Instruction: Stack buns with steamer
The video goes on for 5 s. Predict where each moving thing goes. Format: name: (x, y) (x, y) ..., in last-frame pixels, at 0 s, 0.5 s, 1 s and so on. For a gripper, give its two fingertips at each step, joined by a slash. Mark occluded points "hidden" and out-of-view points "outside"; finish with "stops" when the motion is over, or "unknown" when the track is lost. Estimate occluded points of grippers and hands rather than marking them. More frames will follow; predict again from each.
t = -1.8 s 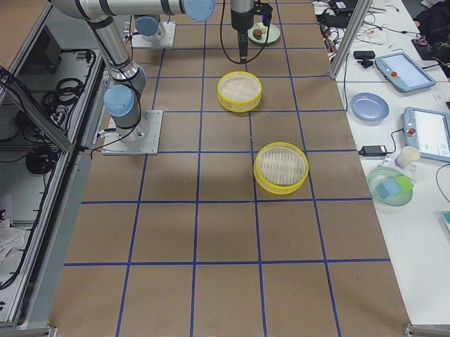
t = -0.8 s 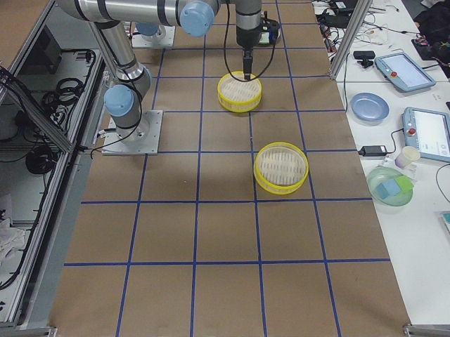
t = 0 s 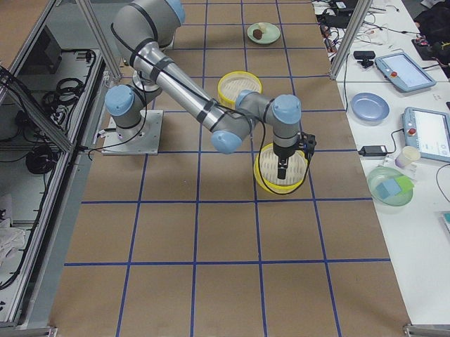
yellow steamer tray: (281, 168) (281, 168) (281, 168) (278, 169) (273, 168) (272, 161) (271, 154) (271, 149) (270, 144) (269, 132) (268, 120)
white bun: (262, 27) (262, 27) (262, 27) (262, 27) (263, 27) (265, 25) (267, 21) (262, 37) (255, 54) hidden hidden
robot's left gripper: outside/(255, 2) (257, 8)/(262, 14) (258, 18)/(264, 24) (259, 24)/(266, 30) (260, 26)/(265, 32) (264, 26)/(266, 28) (266, 19)/(268, 21) (266, 33)/(267, 33) (253, 55)/(255, 56) (240, 72)/(241, 73) (238, 73)/(242, 77)
robot's right gripper: (284, 159)/(282, 178) (280, 173)/(281, 192) (278, 180)/(280, 196) (276, 190)/(276, 195) (277, 189)/(277, 191) (274, 181)/(274, 183) (273, 174)/(273, 176) (270, 169)/(270, 171) (269, 163)/(269, 164) (269, 150)/(269, 152) (267, 138)/(267, 140)

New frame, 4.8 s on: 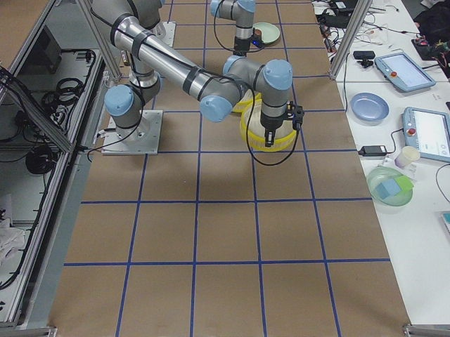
yellow steamer tray: (269, 126) (267, 113) (265, 100) (263, 88) (256, 85) (248, 83) (241, 81) stops
brown bun: (257, 34) hidden hidden hidden hidden hidden hidden hidden hidden hidden (264, 21)
robot's left gripper: (239, 75)/(240, 76) (238, 70)/(244, 77) (242, 62)/(246, 69) (255, 38)/(256, 45) (259, 21)/(260, 28) (257, 17)/(255, 25) (258, 23)/(255, 30) (261, 29)/(257, 36) (260, 32)/(256, 38) (260, 34)/(259, 36) (264, 24)/(263, 25)
robot's right gripper: (268, 144)/(268, 146) (265, 133)/(264, 135) (264, 124)/(263, 125) (260, 105)/(260, 107) (250, 87)/(250, 88) (243, 92)/(243, 93) (240, 94)/(240, 95) (241, 95)/(241, 96) (241, 94)/(241, 95) (241, 92)/(241, 94) (242, 89)/(241, 96)

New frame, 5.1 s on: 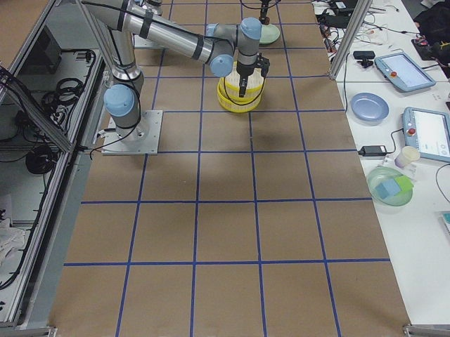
brown bun: (264, 21) hidden hidden (250, 52) (248, 56) (245, 61) (242, 67) stops
robot's left gripper: (264, 22)/(264, 24) (265, 18)/(265, 19) (263, 27)/(264, 28) (253, 47)/(254, 47) (243, 62)/(244, 63) (239, 59)/(246, 63) (242, 55)/(248, 58) (252, 26)/(255, 33) outside/(253, 6) outside outside
robot's right gripper: (242, 88)/(241, 96) (254, 67)/(252, 81) (252, 48)/(249, 62) (250, 41)/(247, 55) (243, 37)/(241, 52) stops

